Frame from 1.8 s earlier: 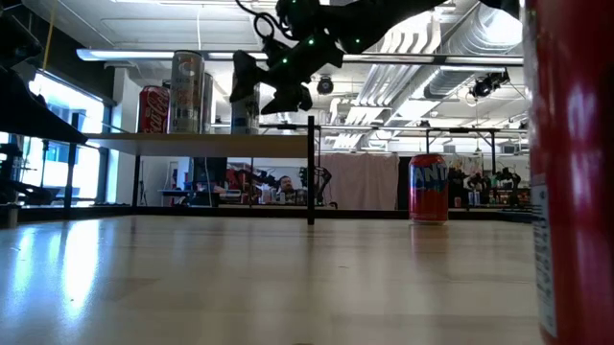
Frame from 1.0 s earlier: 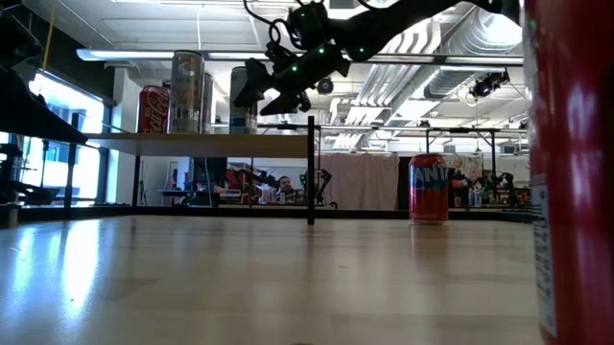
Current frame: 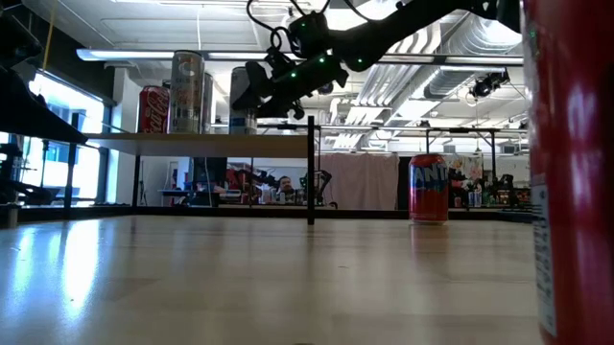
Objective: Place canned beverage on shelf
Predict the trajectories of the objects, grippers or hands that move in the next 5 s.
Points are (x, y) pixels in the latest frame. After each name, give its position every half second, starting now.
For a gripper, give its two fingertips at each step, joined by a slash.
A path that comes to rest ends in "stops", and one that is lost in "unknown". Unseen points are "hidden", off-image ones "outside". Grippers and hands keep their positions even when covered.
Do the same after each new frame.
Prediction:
robot's right gripper: (236, 115)/(249, 122) (239, 116)/(255, 123) (240, 115)/(259, 121) (235, 110)/(261, 119) (229, 111)/(260, 119) (231, 118)/(263, 126) (236, 133)/(266, 138) (252, 135)/(282, 139) (261, 141)/(291, 144) (268, 139)/(295, 141) (266, 131)/(286, 134)

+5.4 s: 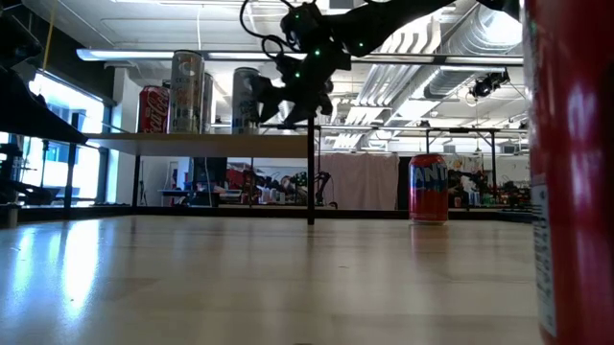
robot's right gripper: (261, 128)/(281, 132) (255, 125)/(275, 129) (259, 135)/(280, 139) (243, 133)/(264, 140) (238, 124)/(258, 131) (235, 127)/(255, 134) (237, 128)/(257, 135) (239, 125)/(258, 132) (240, 125)/(260, 132) (250, 117)/(271, 122) (370, 89)/(395, 85)

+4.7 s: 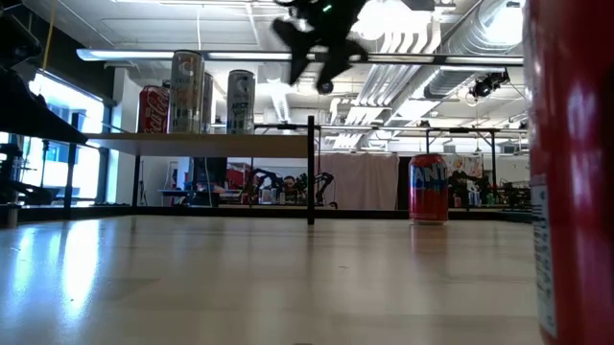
red Fanta can: (429, 189) (429, 189) (429, 189) (429, 189) (427, 189) (422, 189) (415, 188) (398, 185) (365, 181) (318, 180) (298, 180)
robot's right gripper: (289, 98)/(312, 100) (395, 106)/(420, 100) (427, 133)/(452, 135) (409, 148)/(436, 154) (409, 169)/(436, 175) (401, 172)/(428, 176) (396, 171)/(424, 176) (380, 163)/(412, 171) (355, 150)/(393, 164) (287, 147)/(326, 156) (275, 137)/(313, 141)

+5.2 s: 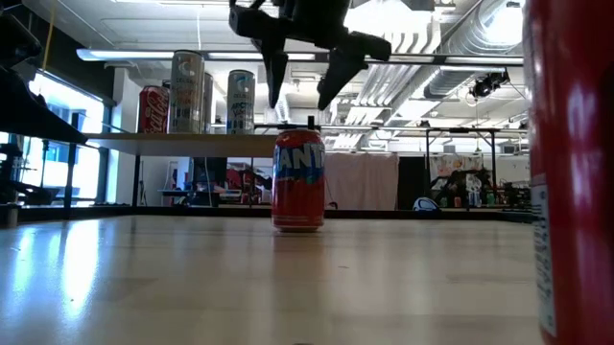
red Fanta can: (298, 180) (297, 180) (293, 181) (284, 182) (276, 182) (276, 182) (276, 182) (277, 182) (281, 183) stops
robot's right gripper: (275, 121)/(317, 125) (272, 167)/(317, 177) (272, 187)/(314, 193) (266, 190)/(300, 196) (263, 201)/(287, 206) (249, 181)/(299, 193) (253, 177)/(305, 189) (253, 185)/(303, 199) (257, 189)/(305, 199) (255, 196)/(301, 203) (260, 196)/(295, 202)

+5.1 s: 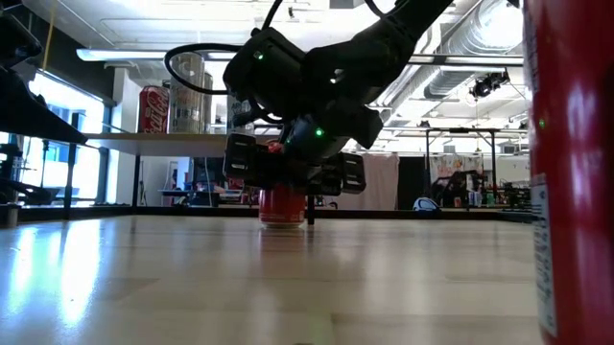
red Fanta can: (282, 183) (266, 164) (258, 141) (255, 115) (251, 97) (251, 100) (252, 101) stops
robot's right gripper: (260, 196)/(295, 202) (248, 188)/(286, 195) (234, 128)/(273, 133) (237, 93)/(273, 96) (235, 108)/(266, 112) (233, 113)/(262, 118) (237, 117)/(267, 123) (239, 120)/(272, 126) (236, 119)/(272, 124) (243, 112)/(292, 118) (335, 62)/(390, 73)

